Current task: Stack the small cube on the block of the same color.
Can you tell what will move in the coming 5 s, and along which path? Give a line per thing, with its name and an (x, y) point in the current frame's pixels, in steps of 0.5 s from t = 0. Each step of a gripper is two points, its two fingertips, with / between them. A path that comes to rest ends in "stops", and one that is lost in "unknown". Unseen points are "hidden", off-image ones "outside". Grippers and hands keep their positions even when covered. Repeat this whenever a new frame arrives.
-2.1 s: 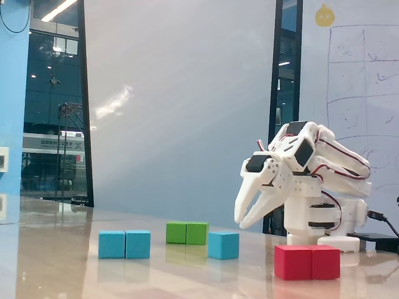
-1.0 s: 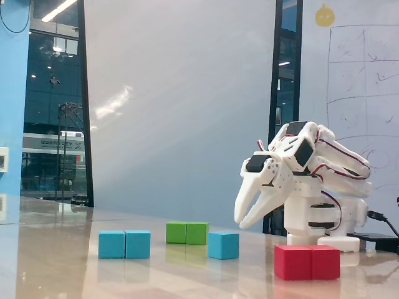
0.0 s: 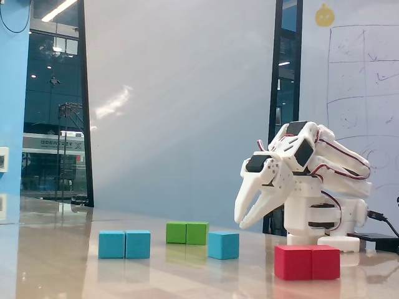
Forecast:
small blue cube: (223, 245) (223, 245) (223, 245) (223, 245) (223, 245) (223, 245) (223, 245) (223, 245) (223, 245) (223, 245) (219, 234)
gripper: (241, 226)/(240, 225) (241, 226)/(240, 225) (241, 226)/(240, 225) (242, 227)/(241, 226) (242, 206)/(241, 205) (232, 199)/(231, 199) (235, 214)/(228, 212) (244, 228)/(213, 223) (241, 244)/(213, 242) (237, 251)/(214, 249) (236, 251)/(220, 249)

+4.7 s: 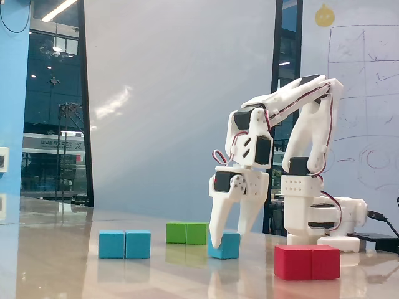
small blue cube: (223, 245) (216, 226) (203, 191) (162, 199) (134, 205) (135, 206) (137, 212) (139, 217) (138, 219) (136, 219) (133, 220)
gripper: (236, 251)/(218, 249) (236, 250)/(220, 248) (216, 200)/(198, 194) (176, 197)/(157, 192) (143, 210)/(123, 205) (144, 210)/(124, 205) (146, 210)/(126, 206) (149, 220)/(128, 216) (150, 225)/(130, 221) (145, 225)/(122, 220) (146, 225)/(104, 218)

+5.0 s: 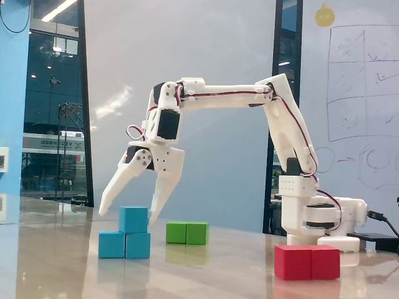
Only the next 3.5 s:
gripper: (146, 225)/(104, 218) (136, 220)/(96, 212) (147, 208)/(113, 200) (212, 175)/(209, 173) (246, 211)/(244, 209) (246, 227)/(243, 225) stops

